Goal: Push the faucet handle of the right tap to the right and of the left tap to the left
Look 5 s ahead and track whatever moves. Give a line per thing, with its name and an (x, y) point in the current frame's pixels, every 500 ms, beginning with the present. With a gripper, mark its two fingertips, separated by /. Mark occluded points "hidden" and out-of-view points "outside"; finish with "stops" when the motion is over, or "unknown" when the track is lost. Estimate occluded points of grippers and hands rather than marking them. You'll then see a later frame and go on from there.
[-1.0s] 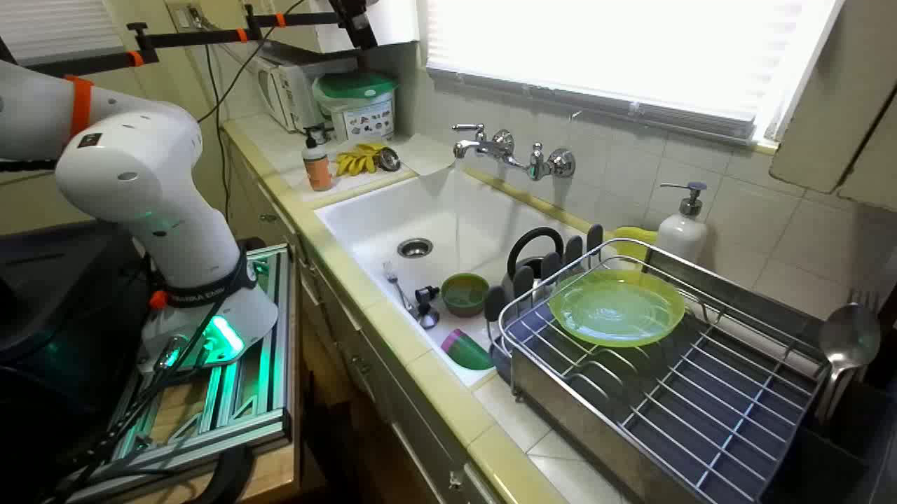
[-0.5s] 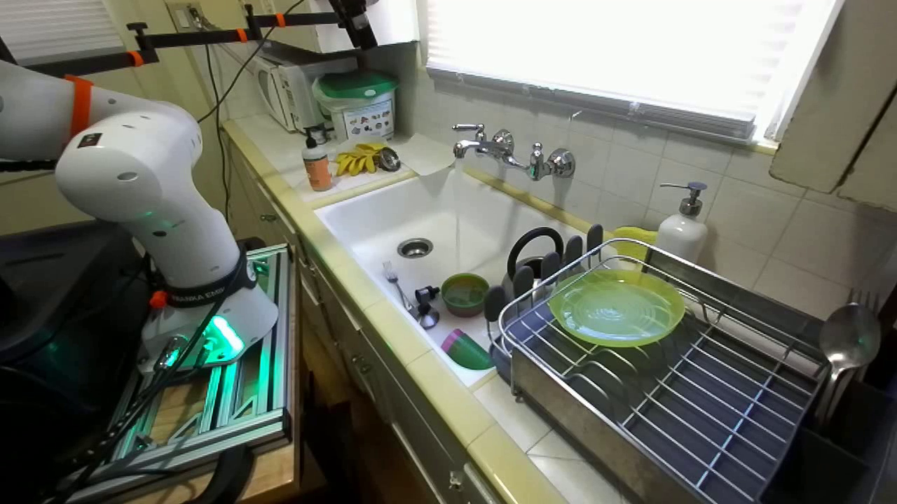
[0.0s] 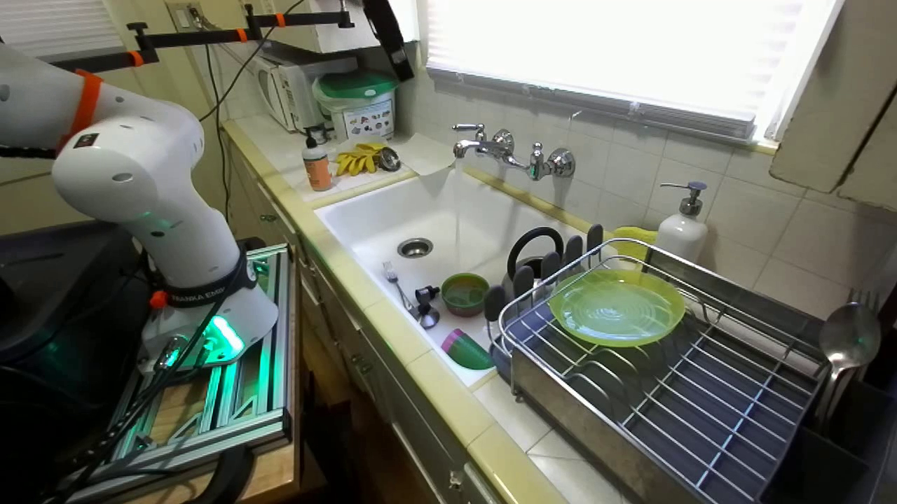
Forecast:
gripper: (409, 81)/(403, 74) (462, 149)/(458, 135) (495, 161)/(490, 147) (498, 164)/(494, 151) (513, 166)/(512, 162) (534, 164)/(534, 164) (550, 164)/(549, 164) (540, 168)/(540, 167) (509, 133)/(509, 133) (470, 103)/(470, 103) (464, 108)/(464, 107)

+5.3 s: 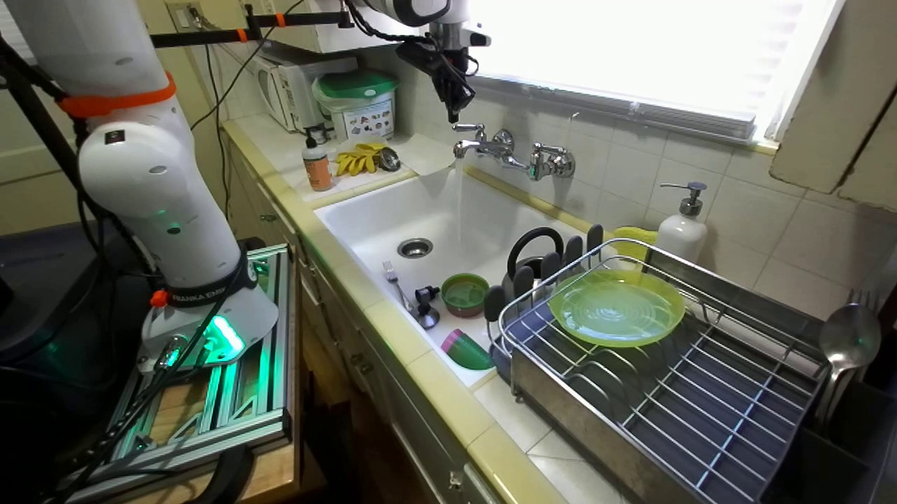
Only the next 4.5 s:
gripper: (454, 122)/(454, 122) (456, 138)/(456, 138) (465, 137)/(465, 137) (466, 134)/(466, 134) (468, 135)/(468, 135) (470, 134)/(470, 134) (470, 134)/(470, 134) (431, 116)/(426, 113) (415, 94)/(396, 84) (404, 41)/(379, 37)

